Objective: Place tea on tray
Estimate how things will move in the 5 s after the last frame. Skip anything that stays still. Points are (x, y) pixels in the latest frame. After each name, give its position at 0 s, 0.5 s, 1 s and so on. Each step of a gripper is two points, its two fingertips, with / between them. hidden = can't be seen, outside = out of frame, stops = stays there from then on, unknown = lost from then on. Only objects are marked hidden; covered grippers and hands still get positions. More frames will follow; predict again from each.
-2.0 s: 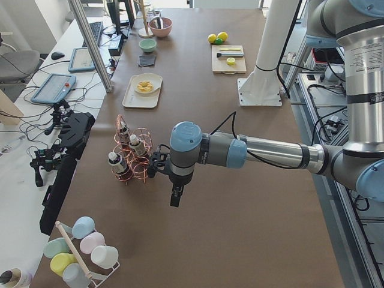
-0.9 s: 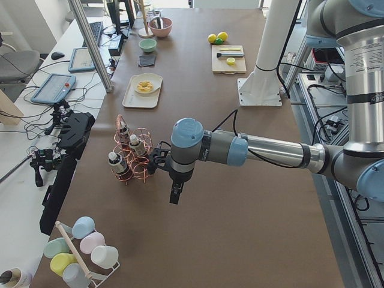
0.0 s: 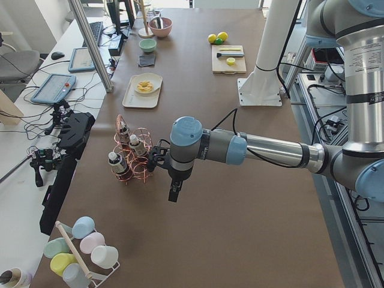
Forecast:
robot's left gripper: (173, 200)/(180, 179) (174, 200)/(180, 179) (172, 197)/(179, 176) (169, 188)/(174, 169) (158, 164)/(162, 147) (147, 149)/(152, 134) (141, 140)/(145, 128) (134, 144)/(139, 133) (133, 145)/(138, 135) (133, 143)/(138, 135) (134, 141)/(137, 136)

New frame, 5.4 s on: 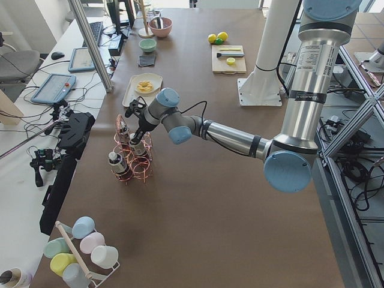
tea bottle with white cap: (139, 149) (139, 149) (139, 149) (137, 144) (135, 140) (135, 134) (143, 124) (155, 111) (170, 96) (184, 82) (190, 81)
robot's left gripper: (133, 143)/(137, 135) (133, 143)/(136, 136) (131, 143)/(135, 136) (129, 141)/(132, 136) (122, 133)/(124, 128) (124, 125)/(127, 120) (132, 118)/(134, 112) (145, 96)/(147, 91) (170, 76)/(171, 72) (185, 70)/(185, 67) (191, 70)/(192, 66)

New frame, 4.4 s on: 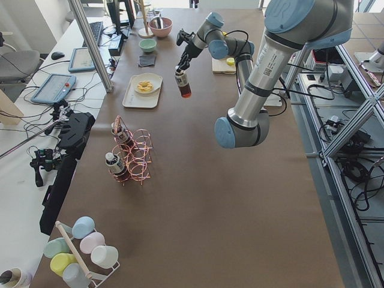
tea bottle with white cap: (183, 82) (189, 81) (196, 80) stops
robot's left gripper: (184, 71)/(184, 67) (191, 70)/(191, 66) (194, 70)/(195, 67) (195, 73)/(196, 66) (191, 71)/(193, 61) (167, 82)/(172, 72) (148, 107)/(157, 96) (143, 124)/(154, 112) (144, 132)/(155, 119) (145, 137)/(156, 124) (145, 138)/(156, 125)
robot's right gripper: (193, 9)/(190, 4) (194, 9)/(190, 5) (193, 8)/(189, 5) (192, 10)/(187, 6) (183, 21)/(179, 19) (183, 37)/(181, 34) (193, 52)/(194, 48) (201, 63)/(201, 57) (200, 68)/(200, 62) (199, 70)/(199, 65) (196, 67)/(196, 64)

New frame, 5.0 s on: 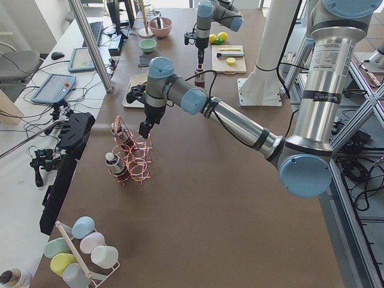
tea bottle with white cap: (200, 80) (181, 81) (162, 82) (143, 84) (144, 86) stops
robot's left gripper: (145, 138)/(157, 125) (149, 146)/(160, 132) (156, 163)/(165, 146) (168, 177)/(175, 158) (170, 181)/(178, 161) (172, 183)/(180, 163) (172, 183)/(180, 163) (171, 183)/(179, 163) (171, 186)/(178, 166) (173, 193)/(180, 172) (173, 198)/(179, 177)
robot's right gripper: (197, 67)/(196, 64) (178, 62)/(178, 59) (152, 65)/(153, 62) (140, 73)/(140, 70) (140, 76)/(140, 73) (140, 78)/(141, 75) (140, 80)/(141, 74) (138, 75)/(140, 69) (147, 53)/(147, 48) (160, 36)/(158, 31) (170, 12)/(167, 7)

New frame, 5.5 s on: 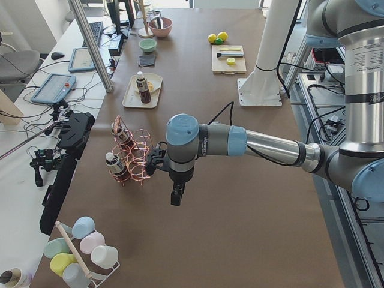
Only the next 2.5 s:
robot's left gripper: (177, 203)/(183, 181) (190, 222)/(193, 199) (199, 230)/(201, 206) (196, 224)/(198, 200) stops
robot's right gripper: (183, 2)/outside outside stops

